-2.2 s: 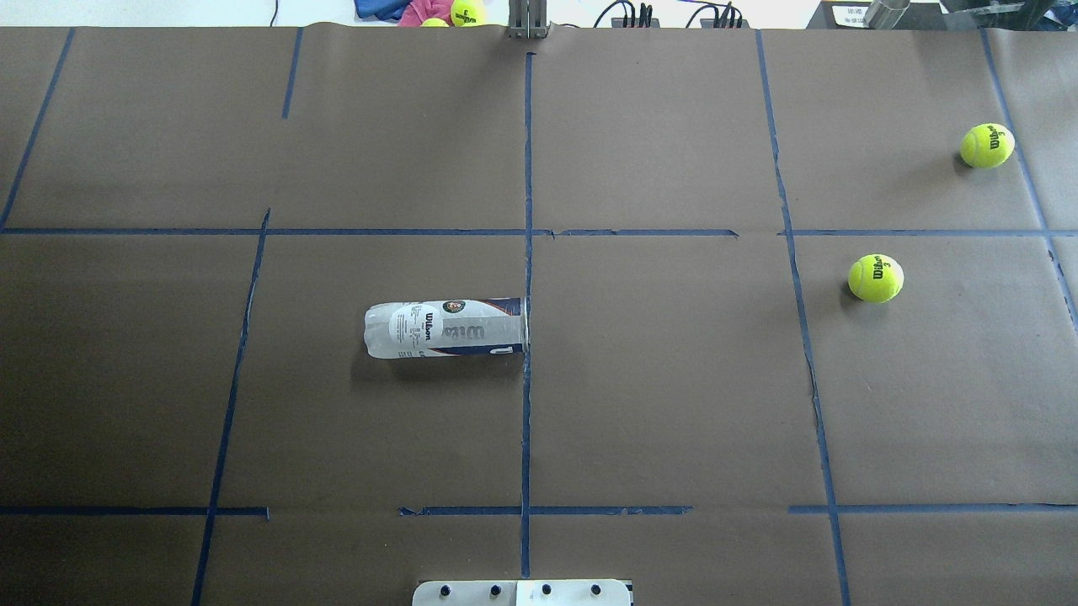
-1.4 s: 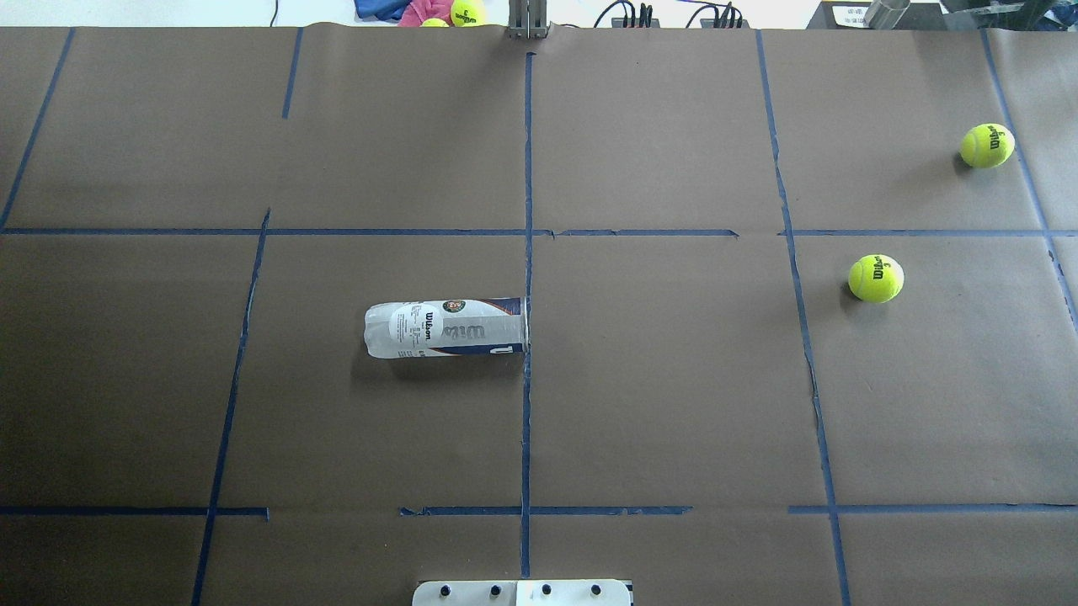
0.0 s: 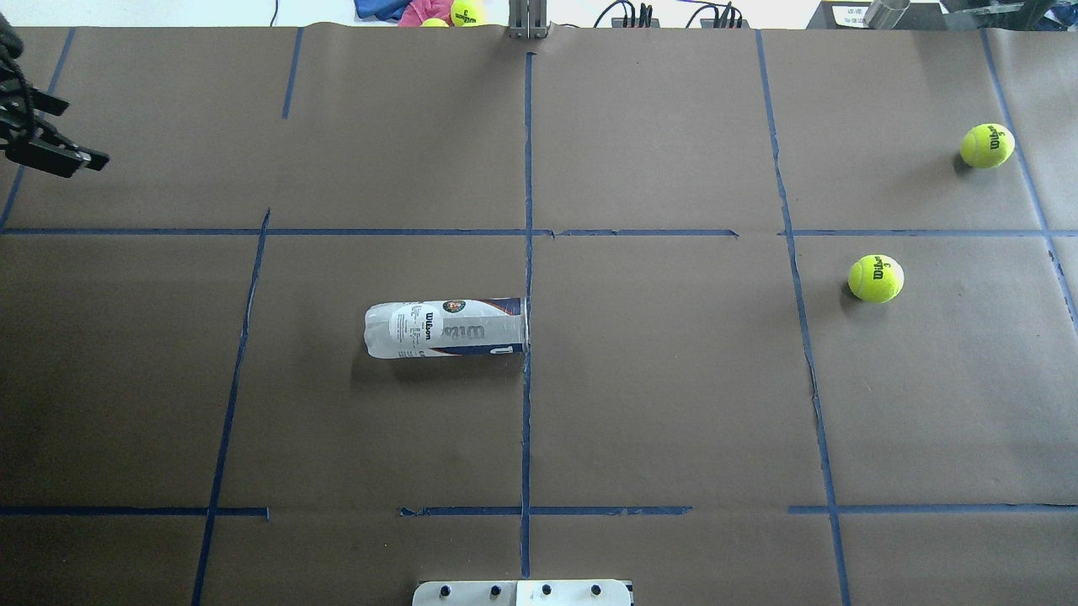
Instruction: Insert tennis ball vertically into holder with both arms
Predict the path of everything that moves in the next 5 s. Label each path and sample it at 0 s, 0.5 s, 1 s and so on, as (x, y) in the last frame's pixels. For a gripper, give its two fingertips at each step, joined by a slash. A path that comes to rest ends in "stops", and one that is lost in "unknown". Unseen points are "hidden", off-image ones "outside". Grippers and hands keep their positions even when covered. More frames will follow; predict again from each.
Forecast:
robot's left gripper: (164, 111)/(192, 165) (357, 155)/(377, 216) (470, 221)/(489, 286) (496, 263)/(506, 330) (504, 277)/(511, 341) (505, 294)/(512, 358) (507, 298)/(513, 359) (503, 300)/(509, 360) (502, 301)/(507, 360) (505, 300)/(510, 351) (520, 259)/(528, 313)

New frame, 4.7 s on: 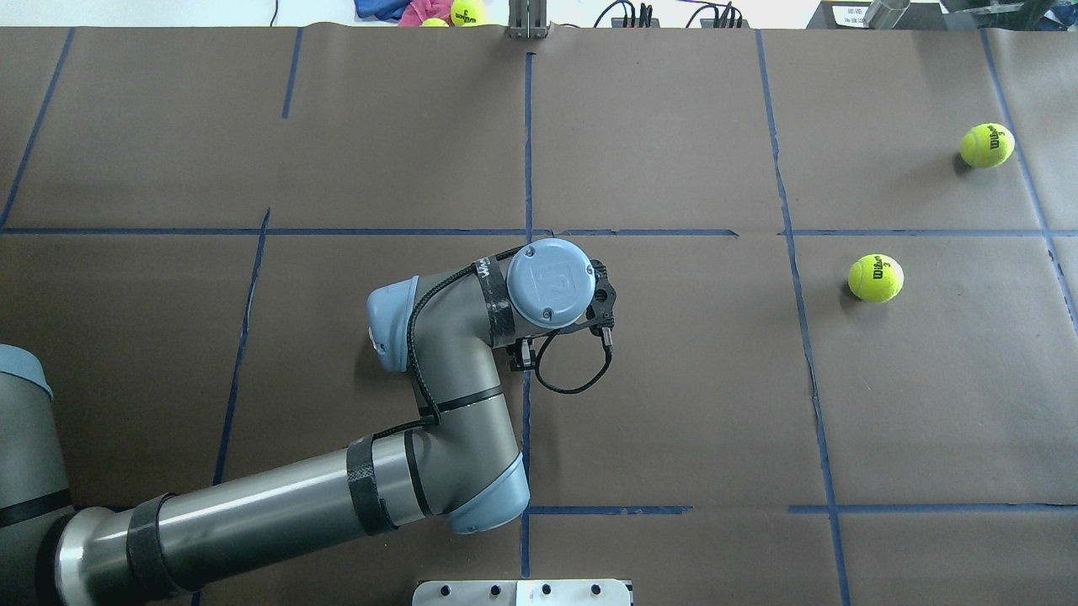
clear tennis ball can: hidden (480, 256) (514, 233) (555, 227) (550, 224) (531, 236) (518, 257) (519, 274) stops
robot's left gripper: (509, 289)/(515, 341) (535, 224)/(546, 282) (586, 172)/(610, 235) (584, 169)/(616, 230) (561, 167)/(593, 226) (528, 192)/(557, 243) (520, 219)/(548, 268) (519, 228)/(550, 280) stops
robot's right gripper: outside outside outside outside outside outside outside outside (1073, 206)/outside (969, 193)/(1020, 170) (888, 212)/(940, 193)

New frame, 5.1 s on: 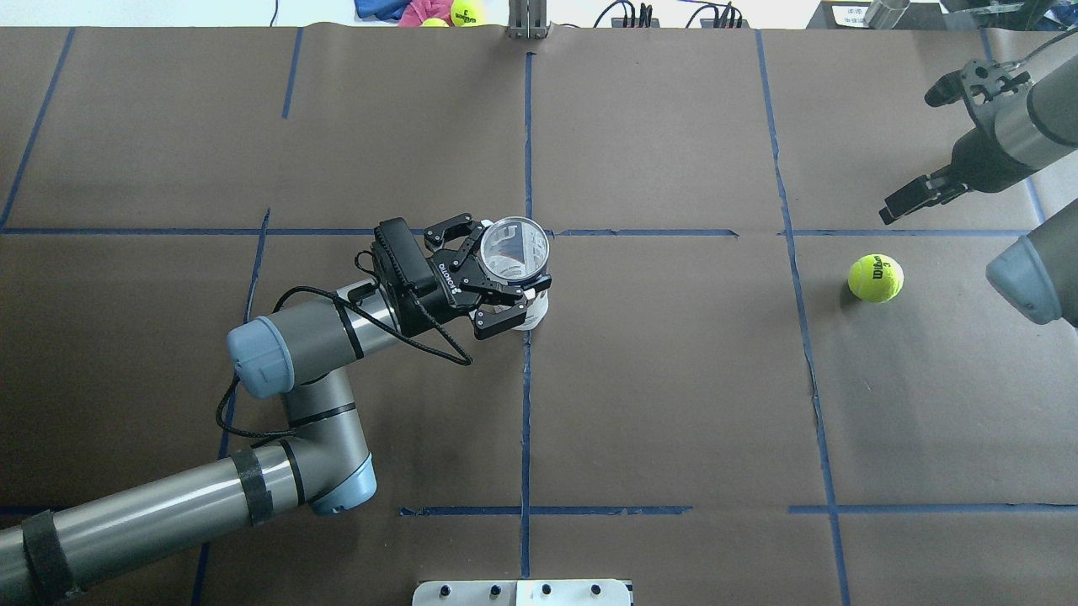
yellow tennis ball: (876, 278) (876, 278) (865, 270) (854, 262) (843, 255) (752, 214) (655, 171) (573, 193) (537, 220) (522, 232) (528, 289)
robot's right gripper: (883, 220)/(934, 201) (858, 261)/(907, 241) (853, 283)/(901, 263) (842, 285)/(884, 266) (816, 263)/(851, 248) (736, 202)/(778, 195) (622, 165)/(674, 166) (508, 207)/(567, 210) (490, 223)/(549, 227) (494, 225)/(551, 228) (480, 222)/(561, 225)

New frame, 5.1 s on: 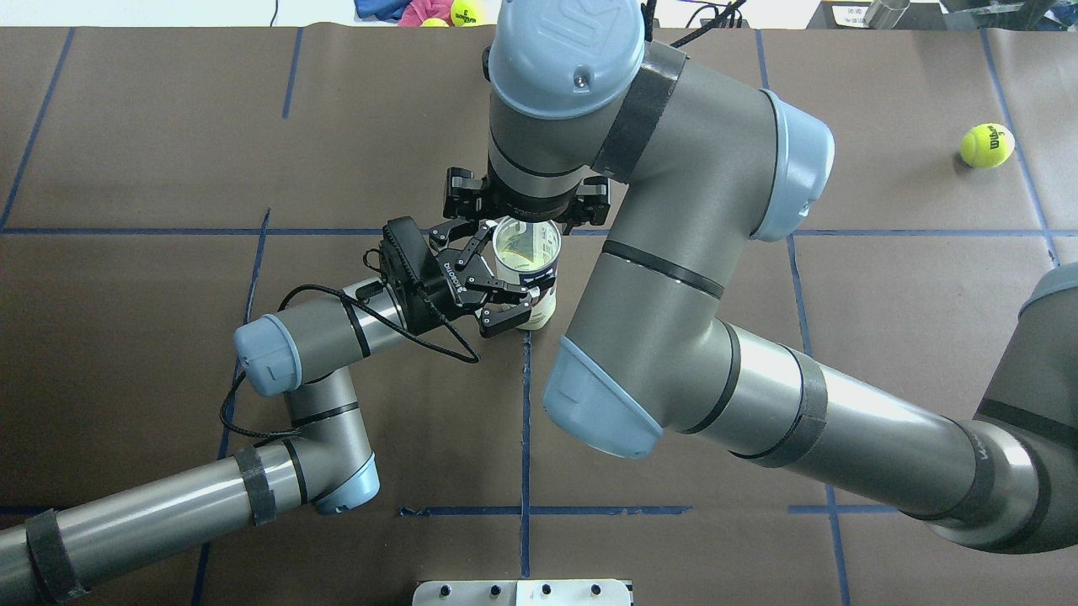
robot's right gripper: (480, 222)/(561, 225) (514, 200)/(594, 199) (659, 142)/(733, 129) (793, 112)/(859, 90) (915, 100)/(967, 74) (973, 127)/(1014, 98) (995, 153)/(1035, 121) (994, 164)/(1035, 130) (979, 164)/(1020, 130) (969, 169)/(1009, 136) (970, 161)/(999, 137)

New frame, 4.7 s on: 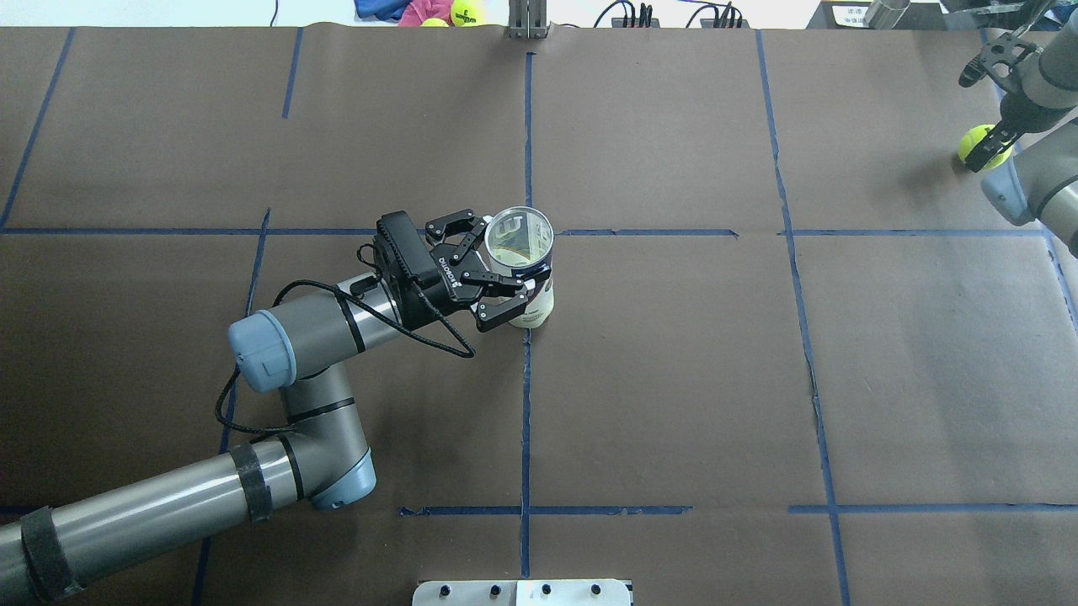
yellow tennis ball: (985, 146) (969, 122) (929, 89) (803, 127) (674, 168) (588, 183) (545, 186) (531, 198) (531, 215) (531, 262) (531, 271)
robot's right gripper: (972, 167)/(1001, 142) (955, 143)/(984, 119) (908, 106)/(941, 89) (814, 112)/(858, 103) (637, 181)/(693, 177) (559, 198)/(619, 196) (505, 193)/(565, 191) (497, 207)/(555, 204) (495, 207)/(565, 204) (487, 206)/(571, 201) (527, 184)/(609, 177)

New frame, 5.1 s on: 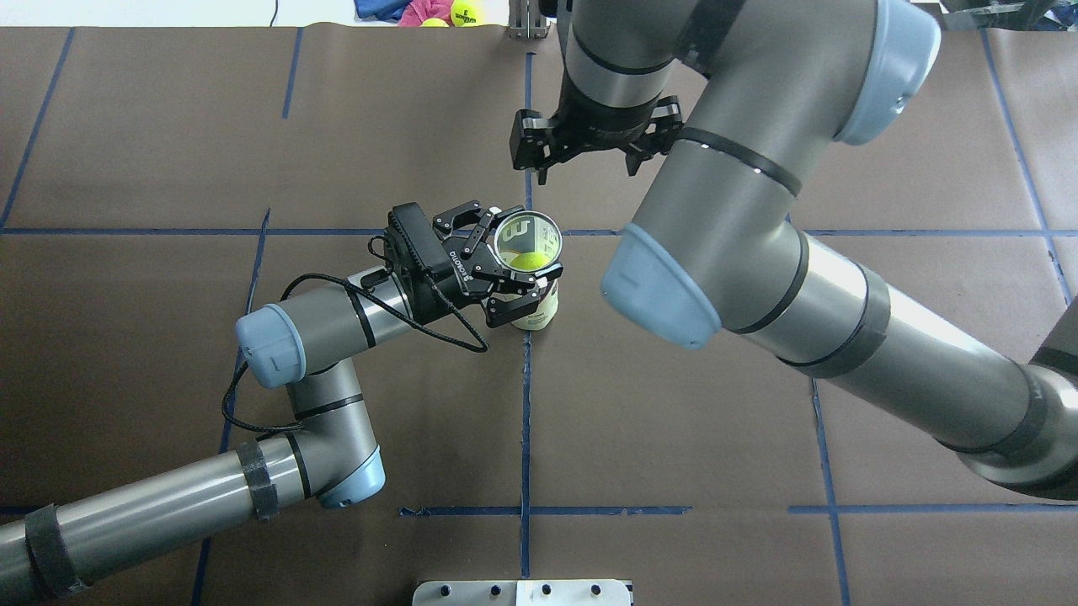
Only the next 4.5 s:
robot's left gripper: (529, 215)/(562, 266) (524, 180)/(562, 237) (520, 131)/(565, 190) (419, 47)/(463, 105) outside/(317, 49) (89, 7)/(150, 40) outside outside outside outside
robot's right gripper: (544, 176)/(625, 168) (663, 135)/(737, 118) (813, 118)/(878, 95) (986, 125)/(1048, 97) outside outside outside stops

